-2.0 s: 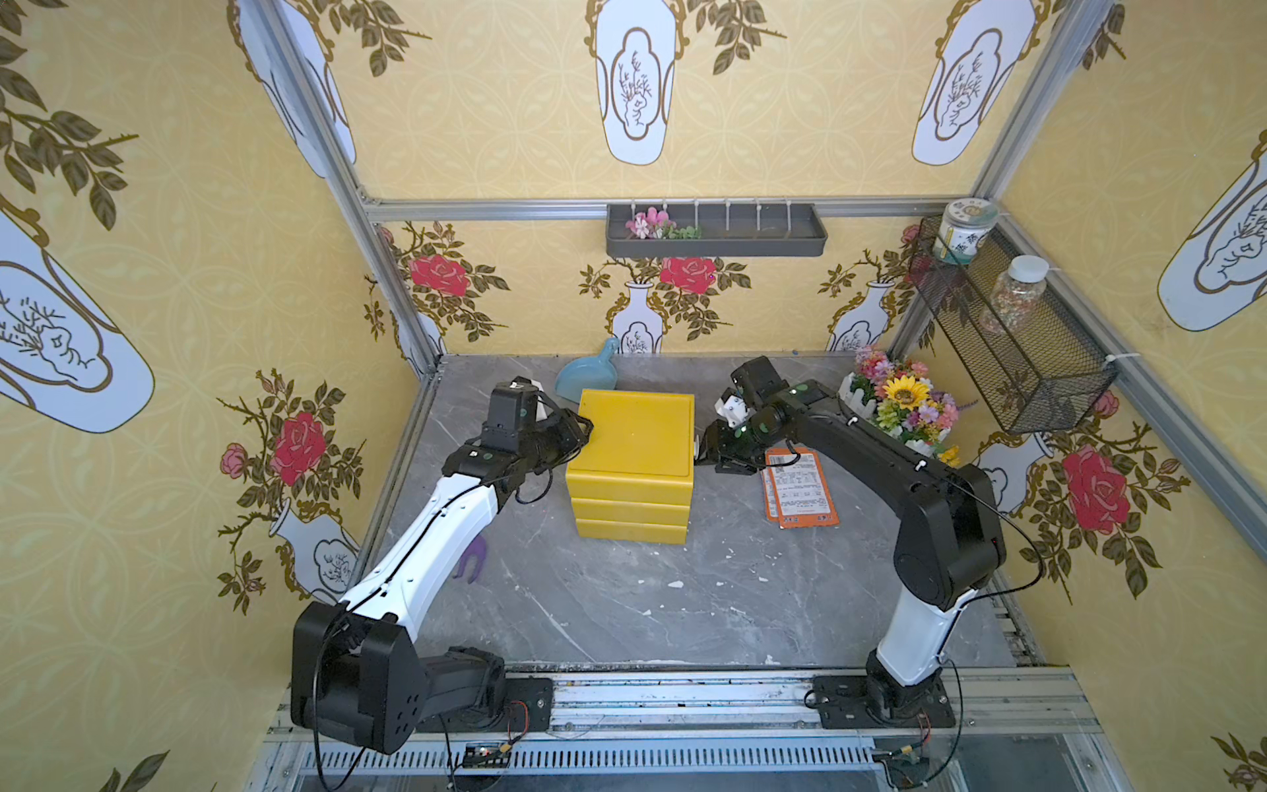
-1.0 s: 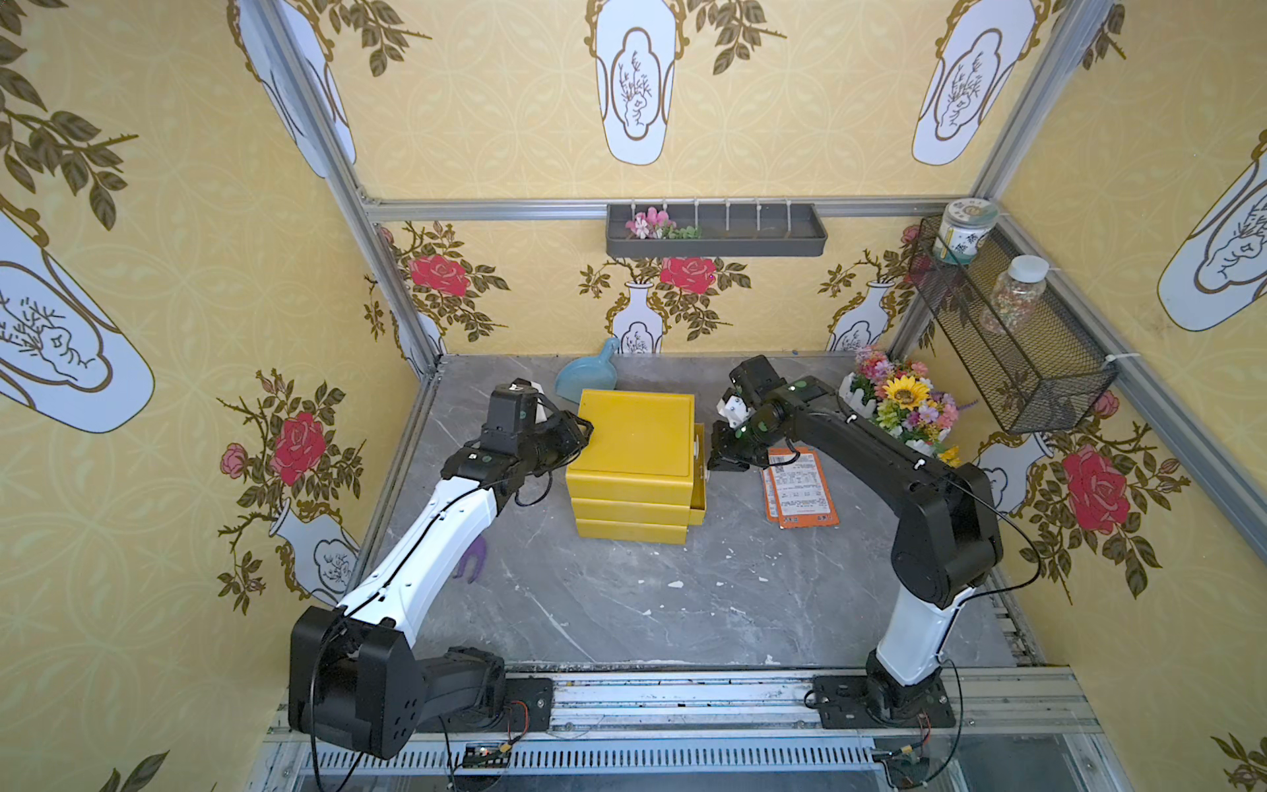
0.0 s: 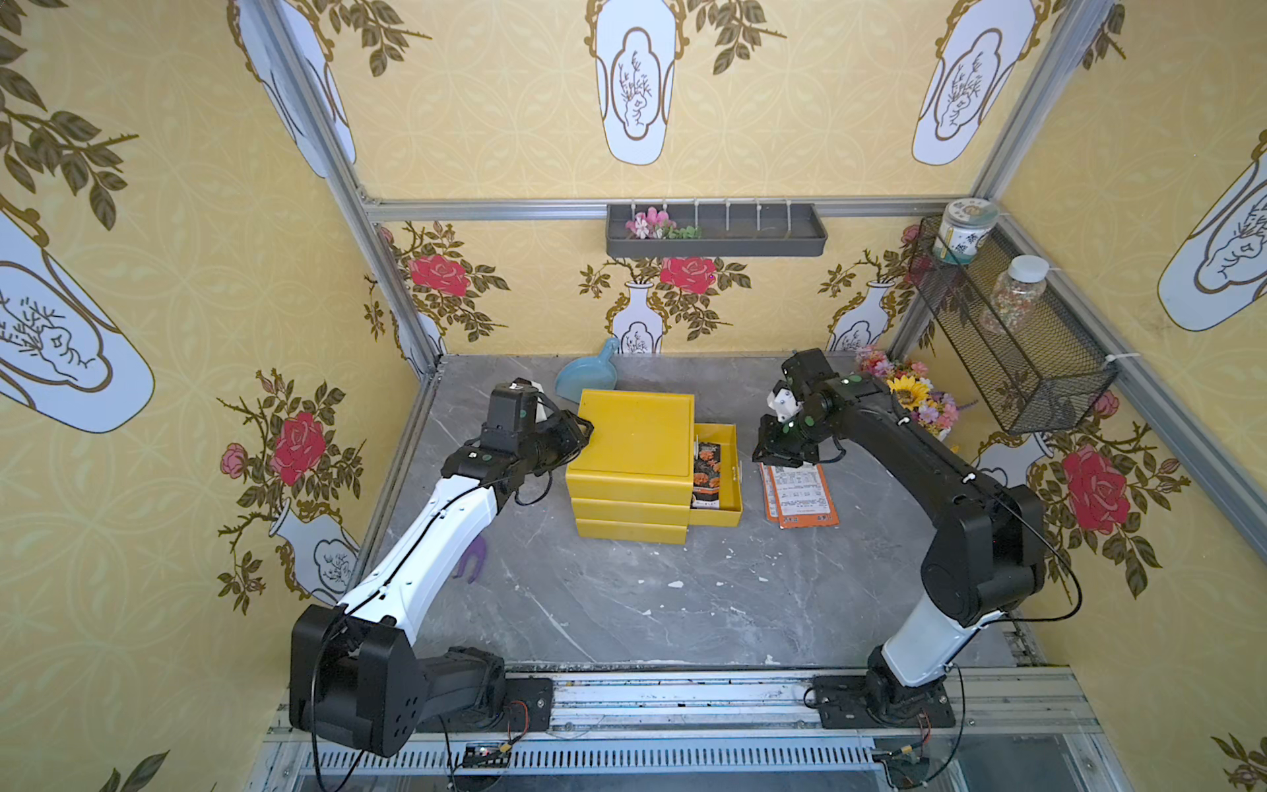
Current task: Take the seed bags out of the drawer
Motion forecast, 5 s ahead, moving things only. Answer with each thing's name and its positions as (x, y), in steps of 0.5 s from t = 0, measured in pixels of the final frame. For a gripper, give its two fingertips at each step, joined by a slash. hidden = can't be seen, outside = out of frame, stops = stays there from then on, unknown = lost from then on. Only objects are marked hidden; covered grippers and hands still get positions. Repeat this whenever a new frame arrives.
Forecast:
orange flower seed bag: (693, 471) (693, 471) (694, 471) (698, 471) (710, 471) (711, 471) (711, 471) (711, 471) (711, 470) (711, 467) (722, 461)
robot's right gripper: (753, 459)/(763, 462) (724, 463)/(750, 466) (731, 462)/(741, 463) (743, 462)/(746, 463) (749, 462)/(758, 463) (743, 444)/(764, 446) (711, 460)/(727, 464) (700, 468)/(713, 471) (701, 472)/(703, 472) (709, 459)/(711, 459) (742, 447)/(743, 447)

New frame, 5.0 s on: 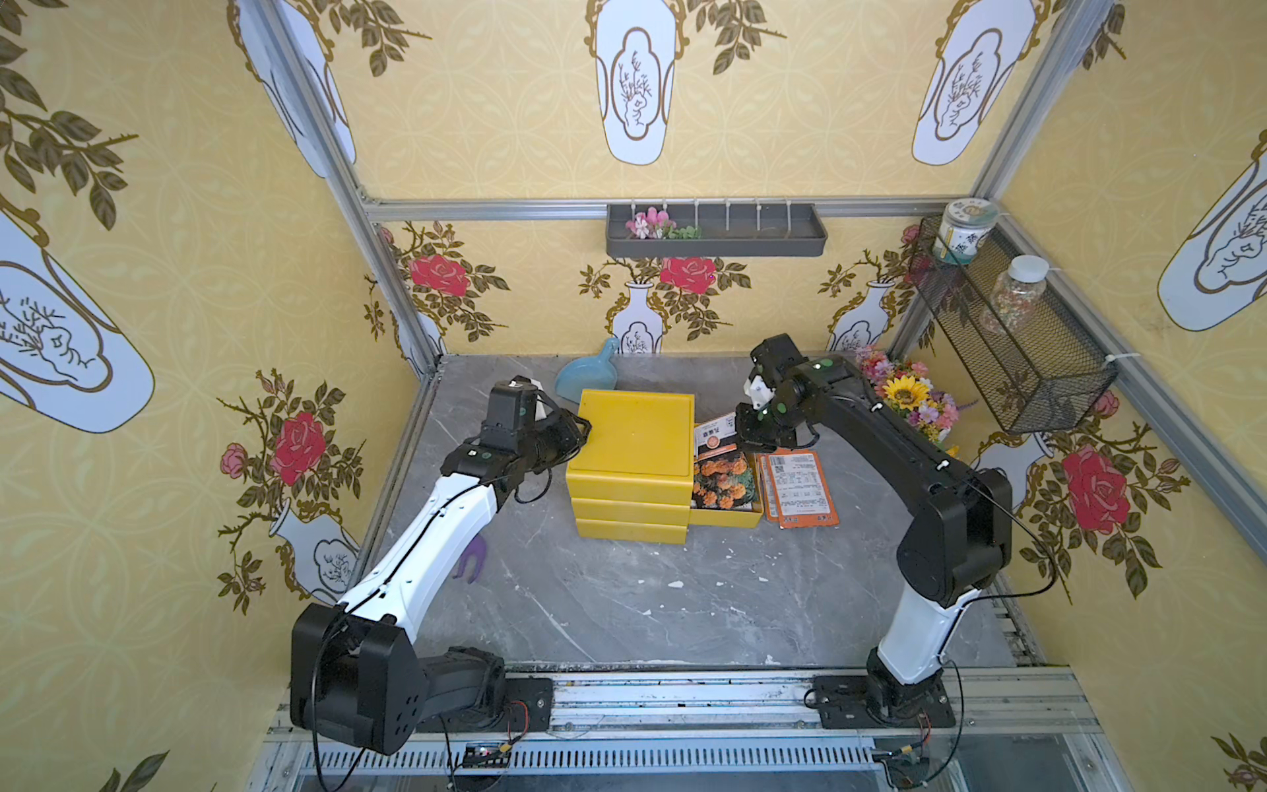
orange flower seed bag: (721, 461) (746, 449) (792, 432) (810, 465) (806, 479) stops
robot's right gripper: (739, 448)/(741, 448) (772, 436)/(773, 436) (822, 423)/(823, 424) (829, 448)/(831, 448) (823, 458)/(825, 458) (834, 447)/(850, 449) (771, 428)/(779, 429) (728, 456)/(731, 456) (718, 474)/(721, 474) (706, 477)/(708, 477) (698, 467)/(705, 470)

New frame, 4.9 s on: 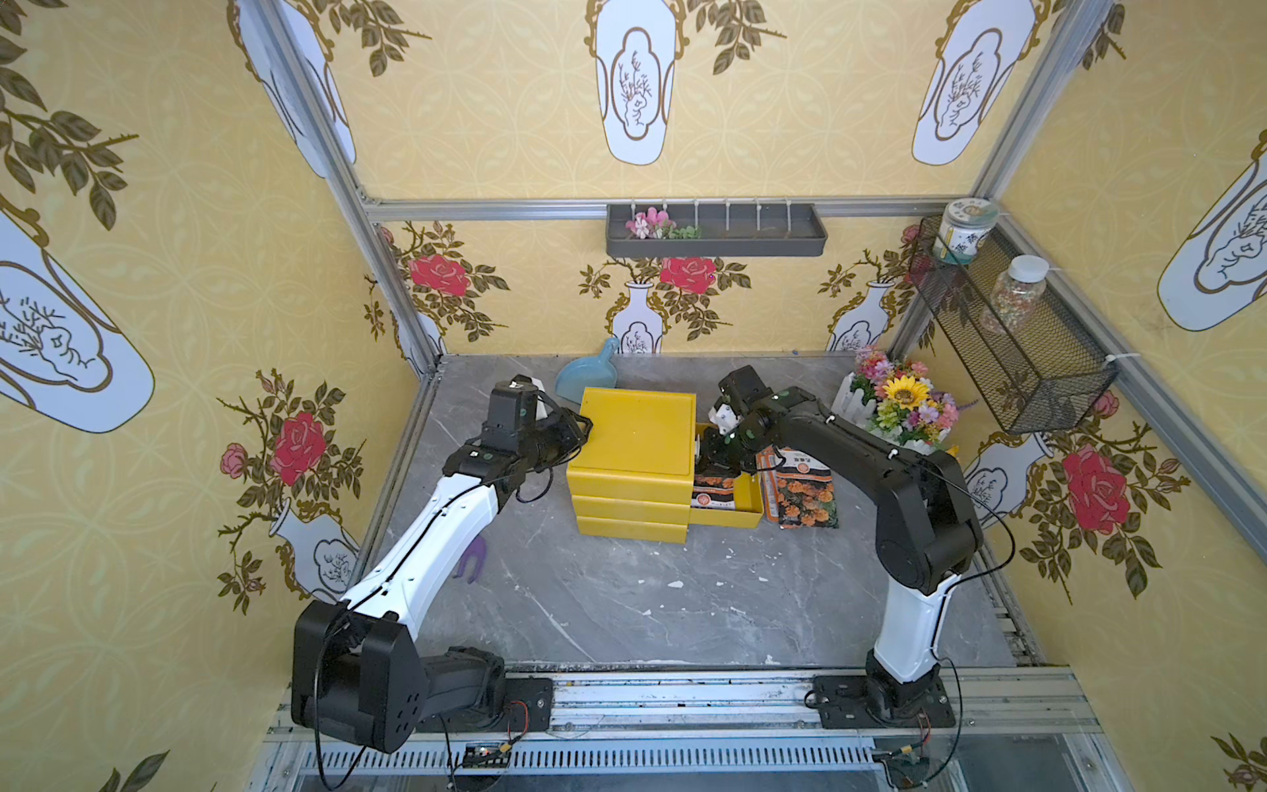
orange flower seed bag: (709, 475) (709, 475) (704, 474) (698, 475) (697, 475) (697, 475) (685, 473) (688, 473) (710, 468) (745, 461) (783, 446)
robot's right gripper: (697, 471)/(704, 473) (709, 463)/(719, 466) (702, 475)/(709, 476) (699, 466)/(708, 470) (709, 470)/(726, 474) (705, 474)/(723, 477) (698, 472)/(705, 474) (703, 468)/(705, 468) (727, 455)/(729, 455) (761, 443)/(763, 444) (821, 421)/(822, 422)

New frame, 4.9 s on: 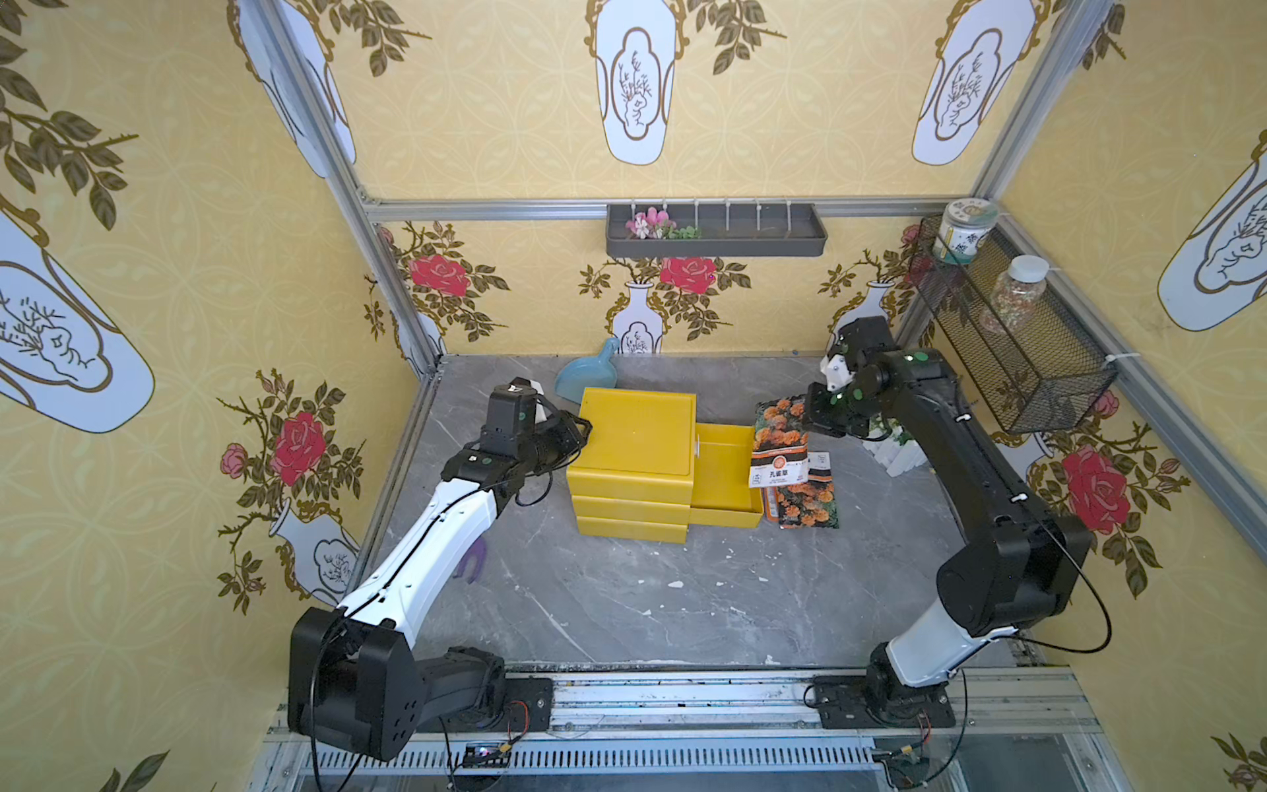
yellow middle drawer: (707, 473) (707, 473) (707, 473) (707, 473) (707, 473) (706, 473) (693, 473) (663, 472) (637, 471) stops
orange flower seed bag: (780, 442) (794, 465) (807, 484) (813, 490) stops
robot's right gripper: (805, 426)/(807, 426) (844, 438)/(845, 439) (827, 462)/(829, 463) (835, 467)/(848, 470) (813, 461)/(842, 467) (772, 473)/(800, 479) (752, 475)/(779, 483) (722, 468)/(747, 478) (689, 458)/(713, 467) (693, 462)/(717, 472) (691, 484)/(713, 493)

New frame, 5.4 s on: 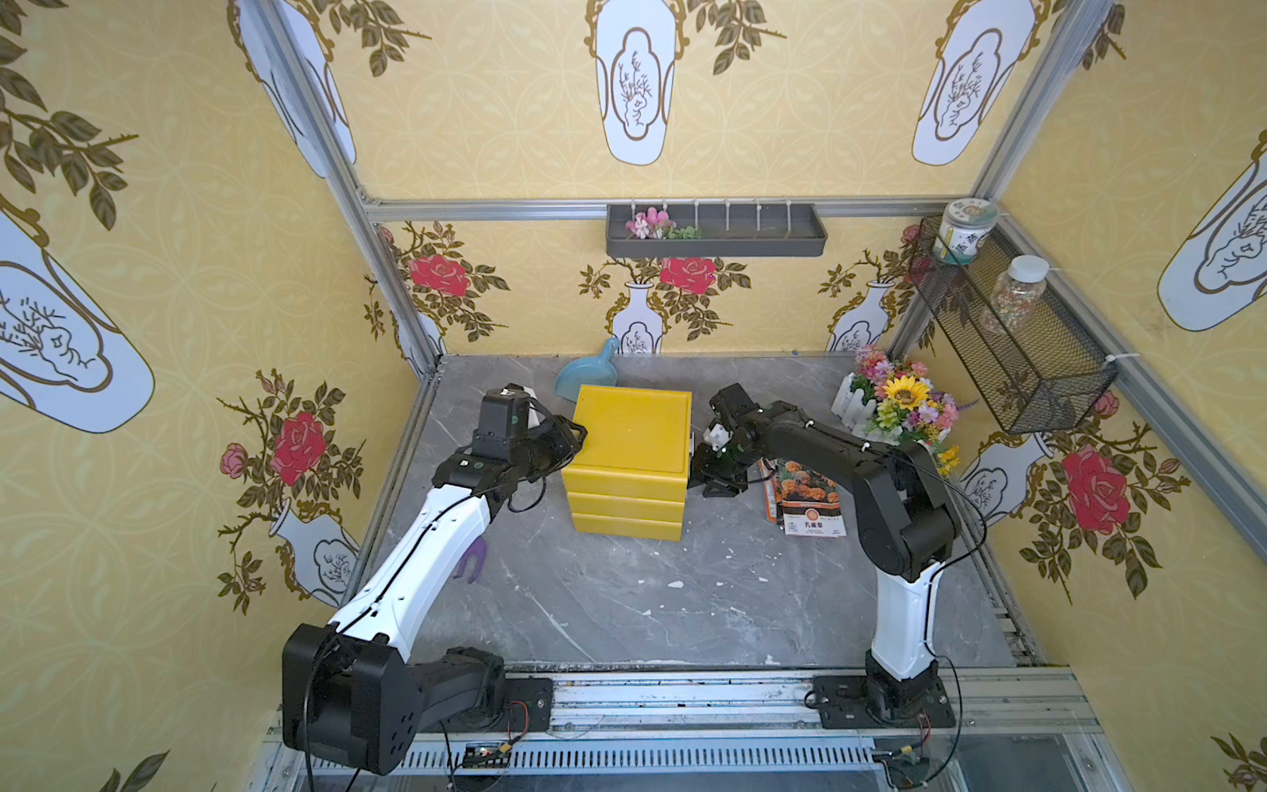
yellow bottom drawer: (630, 491) (639, 491) (669, 493) (700, 495) stops
pink flower seed bag: hidden hidden hidden (685, 492) (689, 493) (689, 493) (689, 493) (689, 493) (689, 493) (703, 489) (747, 478)
robot's right gripper: (684, 487)/(703, 494) (693, 489)/(697, 490) (726, 493)/(728, 494) (757, 494)/(759, 494) (757, 492)/(767, 494) (742, 474)/(757, 477) (706, 487)/(722, 492) (700, 493)/(713, 498) (703, 492)/(705, 493) (725, 482)/(726, 482) (763, 462)/(765, 462)

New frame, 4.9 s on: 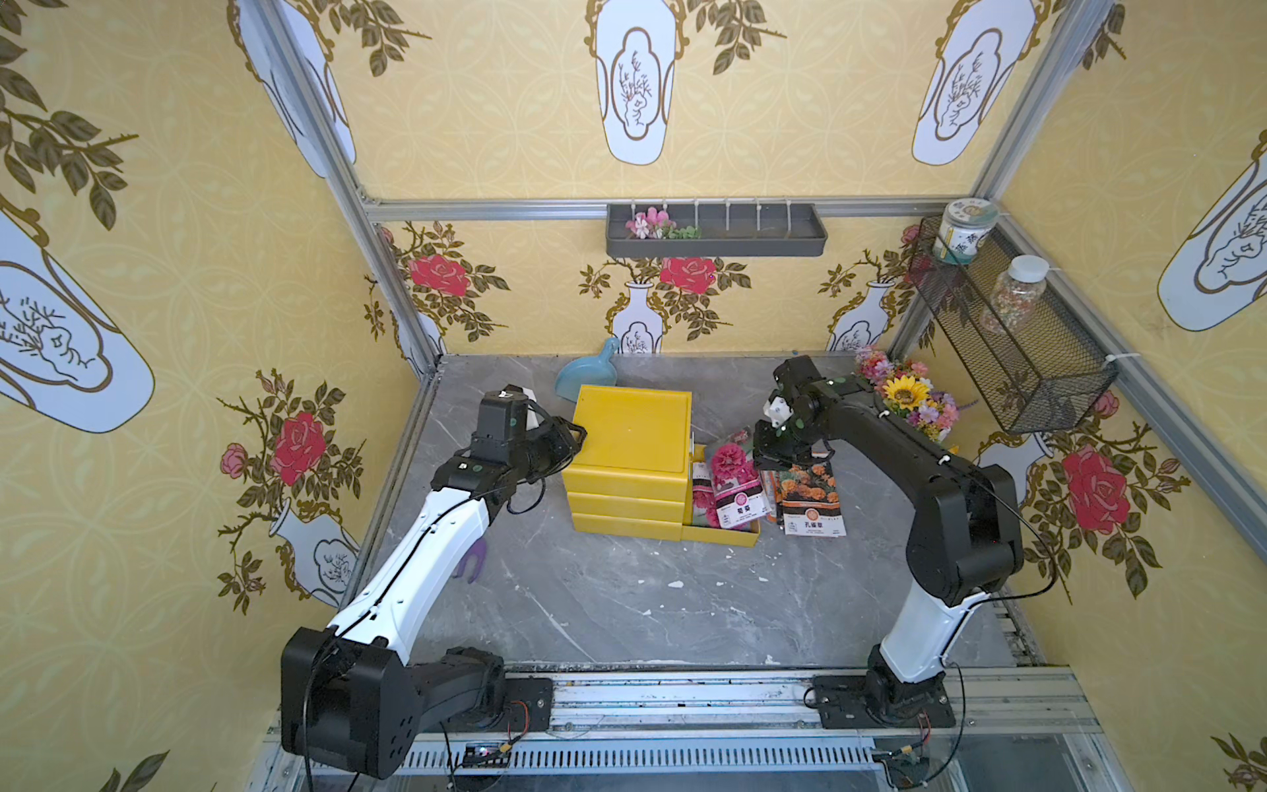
pink flower seed bag: (737, 483) (785, 464) (813, 477) (812, 494) stops
robot's right gripper: (755, 466)/(756, 467) (813, 451)/(814, 452) (832, 467)/(833, 467) (837, 470)/(853, 475) (792, 456)/(806, 460) (727, 479)/(731, 480) (712, 500)/(715, 500) (700, 506)/(703, 507) (689, 500)/(698, 503) (709, 498)/(719, 499) (699, 505)/(707, 506)

